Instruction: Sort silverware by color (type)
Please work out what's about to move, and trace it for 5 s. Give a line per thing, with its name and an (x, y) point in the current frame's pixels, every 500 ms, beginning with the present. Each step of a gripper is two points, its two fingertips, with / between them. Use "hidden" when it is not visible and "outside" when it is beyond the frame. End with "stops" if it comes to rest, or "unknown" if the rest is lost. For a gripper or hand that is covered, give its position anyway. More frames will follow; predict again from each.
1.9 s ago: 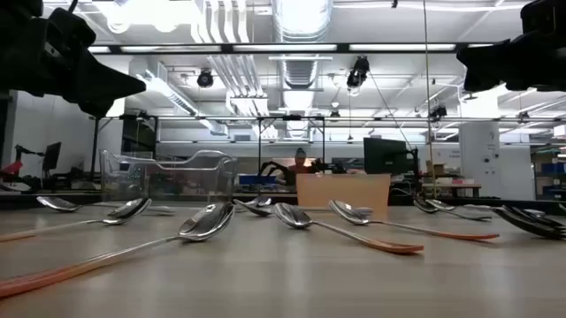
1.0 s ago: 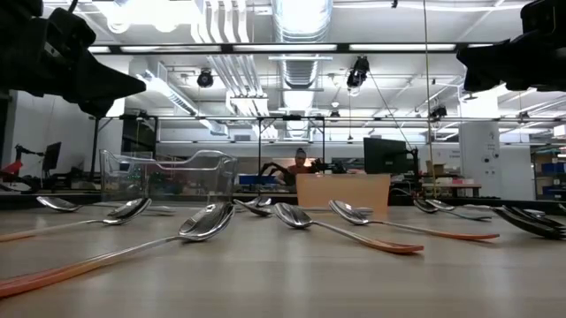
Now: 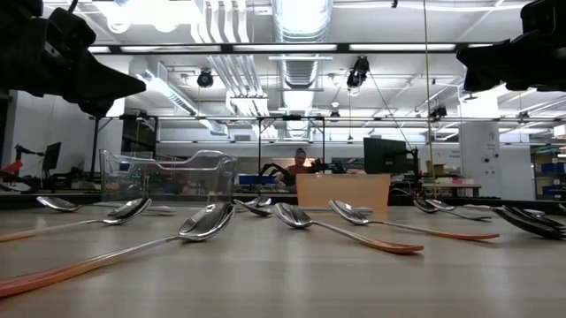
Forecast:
robot's left gripper: (143, 88)/(143, 88) (143, 88)/(143, 88) (143, 88)/(143, 88) (143, 88)/(143, 88) (143, 88)/(143, 88) (146, 40)/(146, 40) (161, 11)/(161, 11) (186, 20)/(186, 20) (218, 7)/(218, 7) (222, 52)/(222, 52) (220, 60)/(220, 60)
robot's right gripper: (454, 75)/(454, 75) (454, 75)/(454, 75) (454, 75)/(454, 75) (454, 75)/(454, 75) (454, 75)/(454, 75) (451, 55)/(451, 55) (413, 66)/(413, 66) (415, 105)/(415, 105) (397, 118)/(397, 118) (462, 161)/(462, 161) (464, 178)/(464, 178)

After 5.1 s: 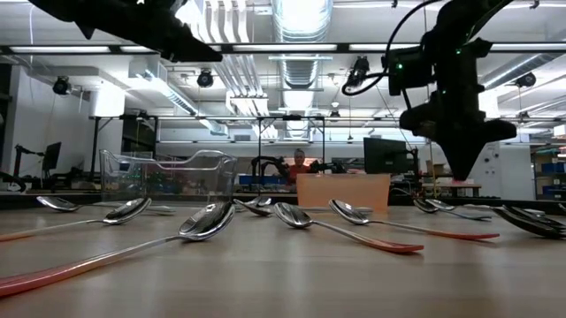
blue-handled spoon: (449, 211) (449, 211) (449, 211) (449, 211) (449, 211) (449, 211) (421, 182) (386, 146) (333, 121) (256, 111) (209, 115)
robot's left gripper: (220, 58)/(220, 58) (221, 57)/(221, 57) (221, 58)/(221, 58) (221, 58)/(221, 58) (221, 58)/(221, 58) (221, 58)/(221, 58) (221, 58)/(221, 58) (221, 58)/(221, 58) (220, 55)/(220, 55) (202, 34)/(202, 34) (171, 9)/(171, 9)
robot's right gripper: (463, 181)/(463, 181) (456, 200)/(456, 200) (455, 207)/(465, 207) (429, 207)/(444, 208) (434, 215)/(448, 215) (433, 217)/(447, 217) (439, 217)/(439, 217) (413, 163)/(414, 163) (303, 107)/(303, 108) (229, 96)/(230, 96) (199, 97)/(200, 97)

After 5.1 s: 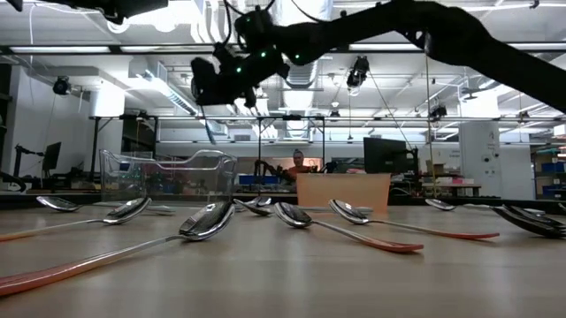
blue-handled spoon: (203, 117) (186, 128) (186, 140) (190, 152) (194, 163) (195, 164) (195, 165) (186, 178) (175, 201) stops
robot's left gripper: (167, 7)/(167, 7) (166, 7)/(166, 7) (167, 11)/(167, 11) (167, 11)/(167, 11) (167, 12)/(167, 12) (167, 13)/(167, 13) (167, 13)/(167, 13) (167, 12)/(167, 12) (167, 13)/(167, 13) (176, 16)/(176, 16) (201, 41)/(201, 41)
robot's right gripper: (196, 102)/(196, 102) (178, 125)/(178, 125) (179, 143)/(180, 143) (182, 151)/(182, 151) (184, 155)/(184, 155) (185, 156)/(185, 156) (185, 158)/(185, 157) (183, 159)/(185, 158) (186, 148)/(189, 148) (227, 112)/(229, 113) (256, 103)/(257, 104)

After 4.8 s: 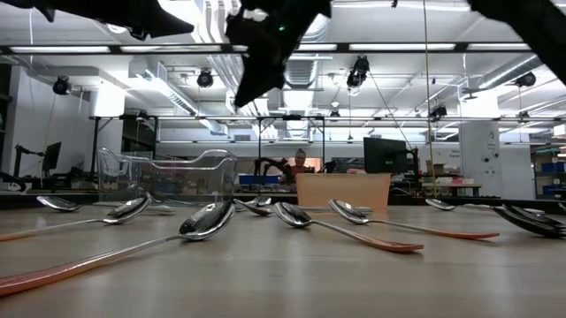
robot's left gripper: (193, 31)/(193, 31) (205, 65)/(205, 65) (202, 87)/(202, 87) (217, 93)/(217, 93) (217, 93)/(217, 93) (215, 85)/(215, 85) (213, 81)/(213, 81) (215, 94)/(215, 94) (221, 108)/(221, 108) (222, 107)/(222, 107) (225, 96)/(225, 96)
robot's right gripper: (239, 105)/(240, 106) (282, 101)/(283, 102) (311, 112)/(312, 114) (360, 152)/(360, 154) (386, 162)/(387, 164) (385, 162)/(387, 164) (389, 157)/(395, 164) (422, 139)/(431, 151) (504, 127)/(514, 140) (510, 154)/(503, 163) (362, 136)/(360, 138)

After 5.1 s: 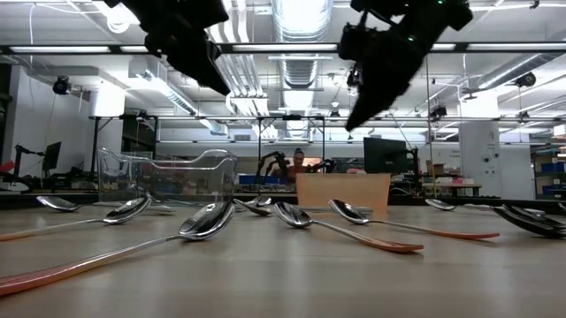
gray-handled spoon: (302, 209) (302, 209) (302, 209) (302, 209) (303, 209) (307, 204) (319, 176) (338, 147) (353, 137) (364, 146) (356, 149)
robot's left gripper: (226, 91)/(226, 91) (218, 74)/(218, 74) (197, 56)/(197, 56) (188, 46)/(188, 46) (189, 47)/(189, 47) (189, 46)/(189, 46) (190, 43)/(190, 43) stops
robot's right gripper: (348, 127)/(347, 130) (309, 142)/(309, 143) (301, 180)/(300, 180) (304, 213)/(303, 210) (303, 225)/(302, 223) (305, 236)/(305, 236) (305, 184)/(305, 184) (336, 145)/(336, 145) (352, 144)/(352, 144) (361, 149)/(361, 149) (352, 152)/(352, 152)

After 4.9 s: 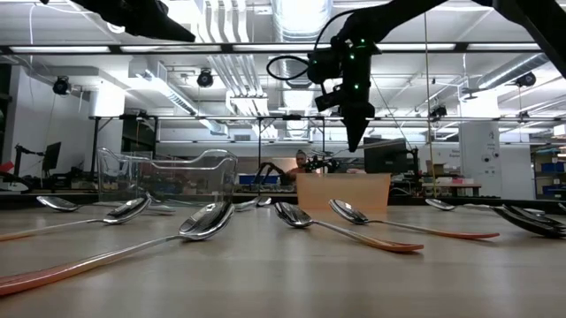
gray-handled spoon: (356, 148) (356, 153) (359, 161) (356, 164) (356, 164) (357, 165) (356, 173) (356, 179) (351, 185) stops
robot's left gripper: (192, 40)/(192, 40) (192, 40)/(192, 40) (192, 40)/(192, 40) (192, 40)/(192, 40) (192, 40)/(192, 40) (192, 40)/(192, 40) (193, 38)/(193, 38) (193, 38)/(193, 38) (193, 39)/(193, 39) (193, 38)/(193, 38) (187, 82)/(187, 82)
robot's right gripper: (352, 152)/(352, 152) (351, 154)/(351, 154) (354, 166)/(354, 166) (350, 169)/(350, 169) (349, 169)/(349, 169) (353, 169)/(352, 169) (352, 180)/(352, 180) (351, 186)/(350, 186) (348, 186)/(348, 185) (340, 154)/(341, 154) (317, 107)/(318, 108)

